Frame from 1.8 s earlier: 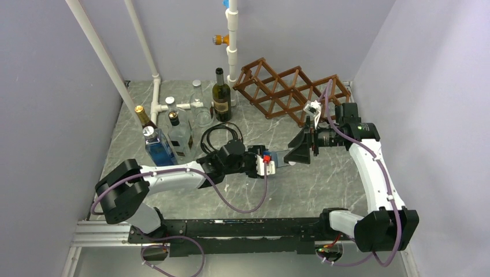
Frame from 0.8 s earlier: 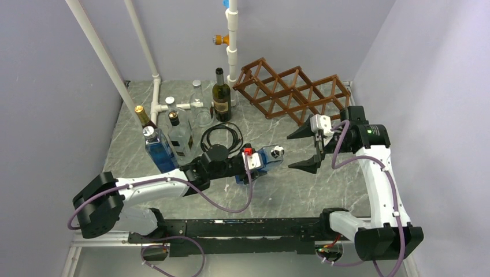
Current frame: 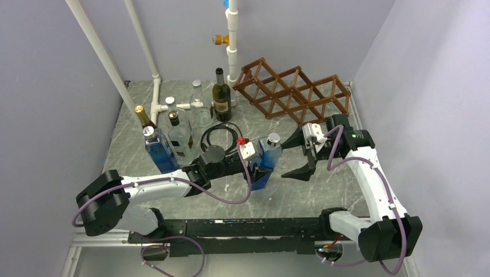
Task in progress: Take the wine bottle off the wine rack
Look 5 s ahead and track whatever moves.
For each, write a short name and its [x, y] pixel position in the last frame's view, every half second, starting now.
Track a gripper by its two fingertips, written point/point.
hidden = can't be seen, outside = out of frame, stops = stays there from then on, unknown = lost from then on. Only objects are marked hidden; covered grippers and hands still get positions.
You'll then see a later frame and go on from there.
blue square glass bottle: [265, 162] [269, 166] [271, 168] [272, 167] [271, 166] [262, 161] [246, 147] [241, 129] [244, 116] [243, 107] [241, 103]
robot's left gripper: [267, 154]/[273, 169] [272, 157]/[277, 173] [275, 161]/[279, 175] [276, 160]/[280, 175] [276, 160]/[280, 174] [266, 151]/[271, 167] [244, 141]/[253, 155] [238, 119]/[250, 129] [242, 108]/[255, 117] [239, 99]/[253, 106] [236, 95]/[249, 100]
robot's right gripper: [282, 175]/[277, 149] [280, 169]/[275, 145] [274, 165]/[270, 150] [274, 166]/[270, 151] [273, 172]/[267, 150] [282, 169]/[278, 143] [287, 163]/[288, 140] [287, 156]/[290, 135] stops

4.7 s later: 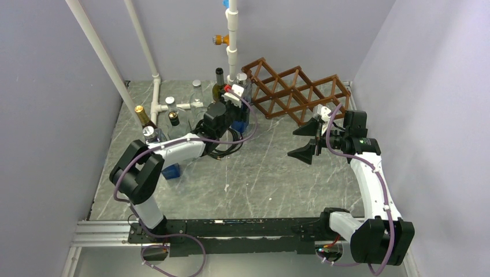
robot's left gripper: [238, 97]/[251, 103] [235, 92]/[248, 96] [238, 92]/[250, 97] [235, 93]/[249, 97] [236, 93]/[249, 97] [236, 93]/[249, 97] [236, 82]/[255, 88] [235, 79]/[256, 86] [232, 84]/[252, 93] [225, 93]/[244, 106] [219, 111]/[237, 126]
robot's right gripper: [288, 153]/[293, 133] [288, 153]/[293, 133] [288, 153]/[293, 133] [288, 153]/[293, 133] [288, 153]/[294, 133] [288, 153]/[294, 133] [288, 153]/[294, 132] [288, 153]/[294, 132] [290, 153]/[296, 132] [297, 150]/[305, 131] [301, 150]/[310, 131]

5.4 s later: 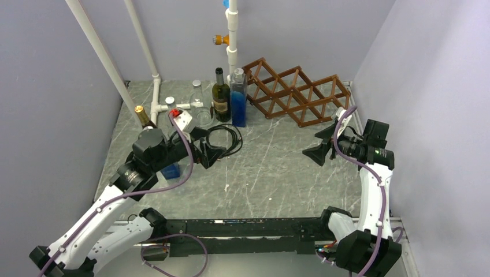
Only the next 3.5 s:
robot's left gripper: [210, 132]/[226, 148] [205, 147]/[220, 163] [203, 152]/[218, 167] stops
robot's right gripper: [303, 151]/[315, 135] [313, 140]/[331, 130] [318, 137]/[338, 131] [316, 138]/[335, 131] stops

